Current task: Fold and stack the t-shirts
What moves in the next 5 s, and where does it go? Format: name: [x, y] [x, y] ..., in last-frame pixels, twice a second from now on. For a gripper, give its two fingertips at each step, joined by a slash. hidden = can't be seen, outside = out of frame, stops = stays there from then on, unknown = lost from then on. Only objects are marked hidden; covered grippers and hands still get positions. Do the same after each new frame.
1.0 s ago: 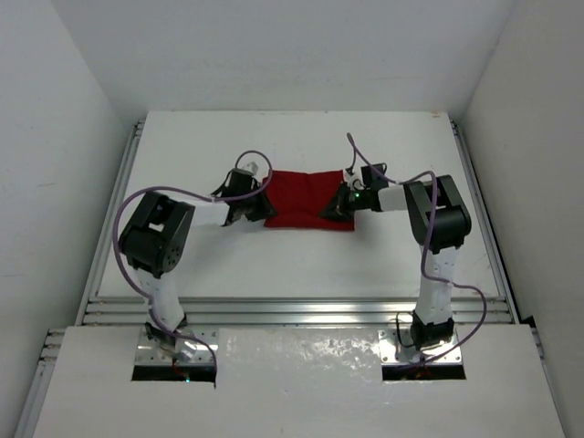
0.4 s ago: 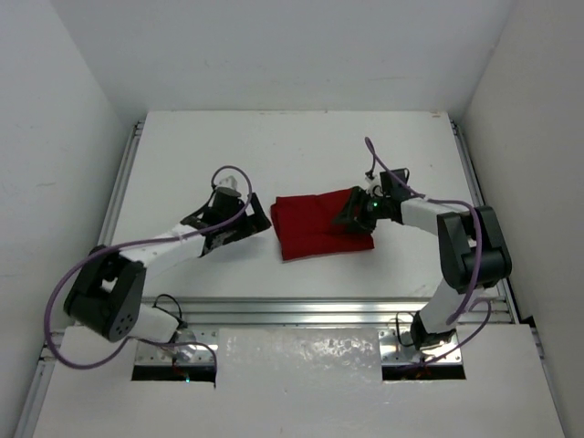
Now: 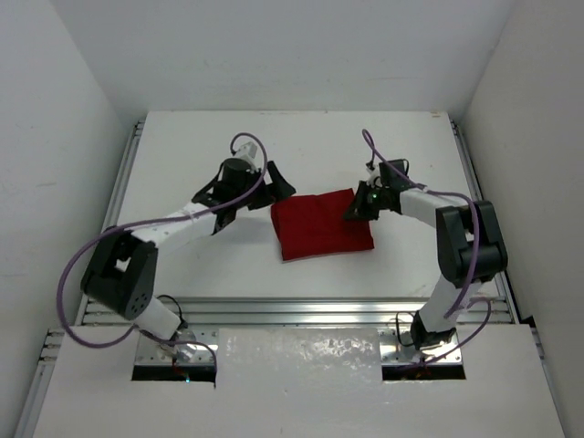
red t-shirt: [321, 224] [321, 224] [305, 219] [305, 219] [307, 219] [308, 218] [307, 216] [305, 222] stops
robot's left gripper: [274, 197]/[293, 191] [281, 206]/[281, 206] [249, 182]/[274, 172] [248, 214]/[268, 203] [268, 206]/[274, 203] [270, 204]/[276, 201] [270, 204]/[276, 201] [271, 205]/[272, 205] [273, 205]/[279, 202] [259, 199]/[275, 192] [259, 200]/[274, 193]
robot's right gripper: [343, 217]/[343, 217] [348, 212]/[348, 212] [345, 176]/[371, 181] [329, 194]/[349, 196] [317, 199]/[339, 199] [329, 199]/[353, 201] [322, 194]/[335, 196] [340, 210]/[340, 210] [339, 209]/[347, 211] [342, 198]/[358, 202] [340, 205]/[352, 209]

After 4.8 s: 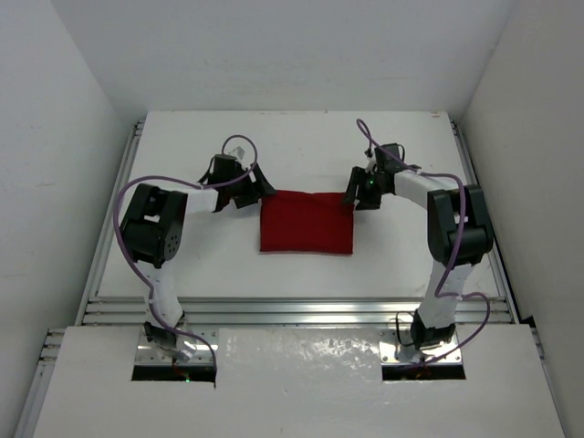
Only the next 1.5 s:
robot's left gripper: [259, 199]/[274, 193] [224, 192]/[249, 178] [144, 193]/[177, 179] [146, 215]/[180, 202]
robot's right gripper: [342, 204]/[355, 207] [341, 190]/[366, 195] [388, 224]/[423, 225] [408, 245]/[445, 246]

